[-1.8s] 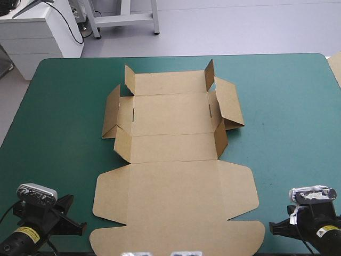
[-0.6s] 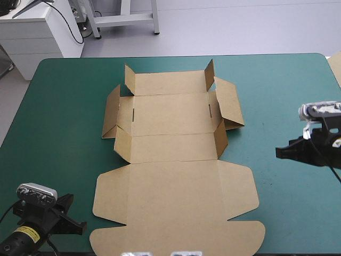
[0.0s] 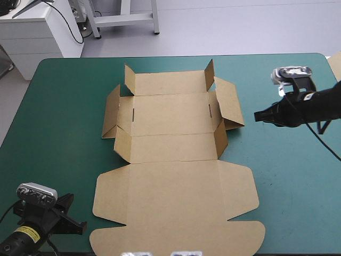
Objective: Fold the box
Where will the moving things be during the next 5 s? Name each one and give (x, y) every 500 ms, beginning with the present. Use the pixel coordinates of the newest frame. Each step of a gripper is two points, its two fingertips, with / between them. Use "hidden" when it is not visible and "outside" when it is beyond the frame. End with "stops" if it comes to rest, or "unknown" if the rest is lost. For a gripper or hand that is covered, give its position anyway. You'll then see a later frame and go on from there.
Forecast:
brown cardboard box: (176, 162) (176, 162) (176, 162) (177, 162) (177, 164) (175, 173) (174, 181) (174, 186) stops
right gripper: (270, 109)/(279, 108) (243, 118)/(255, 116) (220, 127)/(234, 125) (219, 133)/(227, 130) (217, 135)/(220, 133) (200, 132)/(202, 130) (184, 129)/(185, 127) (177, 133)/(178, 130) (186, 121)/(189, 111) (211, 105)/(220, 91) (278, 96)/(299, 88)

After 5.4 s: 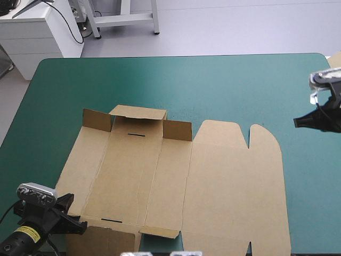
left gripper: (69, 194)/(73, 195) (62, 182)/(67, 183) (67, 158)/(71, 159) (65, 150)/(69, 152) (51, 154)/(56, 157) (38, 158)/(42, 162) (60, 172)/(64, 177) (66, 173)/(70, 176) (77, 179)/(80, 177) (87, 182)/(89, 181) (86, 184)/(88, 183)
right gripper: (314, 120)/(338, 120) (304, 149)/(327, 150) (299, 157)/(322, 158) stops

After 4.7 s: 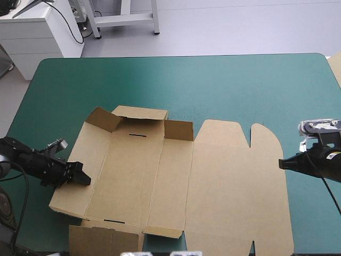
brown cardboard box: (176, 187) (175, 186) (174, 182) (179, 165) (188, 162) (192, 162) (197, 162) (201, 159) stops
left gripper: (88, 183)/(90, 182) (85, 185)/(87, 184) (86, 174)/(88, 173) (98, 131)/(101, 129) (123, 100)/(126, 101) (165, 88)/(165, 91) (186, 86)/(186, 89) (184, 84)/(184, 87) (185, 83)/(185, 86) (187, 84)/(187, 87) (188, 85)/(188, 88)
right gripper: (297, 157)/(320, 157) (297, 157)/(320, 157) (297, 157)/(320, 157) (297, 157)/(320, 157) (297, 158)/(320, 158) (297, 158)/(320, 158) (297, 158)/(320, 158) (294, 157)/(317, 157) (294, 137)/(317, 137) (298, 99)/(321, 99) (284, 77)/(306, 76)

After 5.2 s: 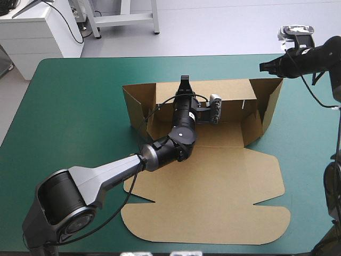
right gripper: (276, 74)/(297, 73) (274, 79)/(289, 79) (276, 84)/(282, 83) (279, 86)/(282, 85) (281, 89)/(285, 89) (282, 95)/(285, 94) (279, 98)/(283, 97) (278, 99)/(282, 99) (277, 101)/(281, 100) (283, 105)/(290, 104) (292, 102)/(310, 100)

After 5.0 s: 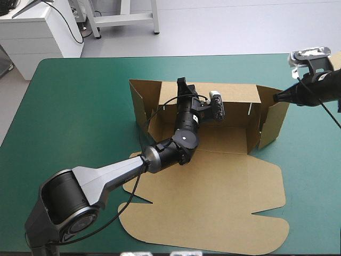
brown cardboard box: (206, 163) (206, 163) (205, 163) (205, 163) (203, 164) (203, 164) (203, 164) (205, 162) (208, 159) (209, 156) (207, 153)
right gripper: (293, 102)/(311, 100) (281, 87)/(298, 86) (277, 83)/(284, 83) (272, 99)/(276, 98) (265, 117)/(269, 116) (258, 130)/(261, 129) (253, 134)/(256, 132) (248, 131)/(251, 129) (242, 126)/(245, 124) (240, 122)/(243, 120) (244, 110)/(247, 108)

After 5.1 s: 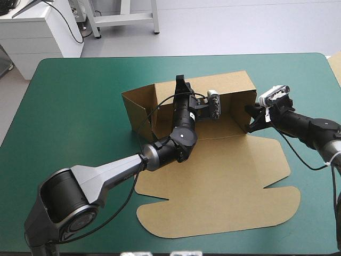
brown cardboard box: (206, 153) (208, 156) (208, 159) (208, 160) (214, 161) (215, 161) (208, 166) (196, 174) (190, 175) (191, 171) (190, 169)
left gripper: (188, 83)/(188, 86) (189, 84)/(189, 87) (193, 83)/(193, 91) (201, 83)/(200, 99) (206, 82)/(203, 105) (207, 78)/(205, 103) (149, 65)/(159, 85) (72, 65)/(95, 75) (43, 85)/(65, 90) (49, 99)/(69, 104) (49, 100)/(70, 105)
right gripper: (245, 109)/(248, 107) (247, 111)/(251, 109) (248, 113)/(253, 111) (247, 113)/(253, 111) (247, 106)/(251, 105) (247, 103)/(250, 102) (241, 107)/(245, 106) (234, 114)/(237, 114) (229, 119)/(233, 118) (231, 110)/(241, 109) (235, 102)/(253, 100)

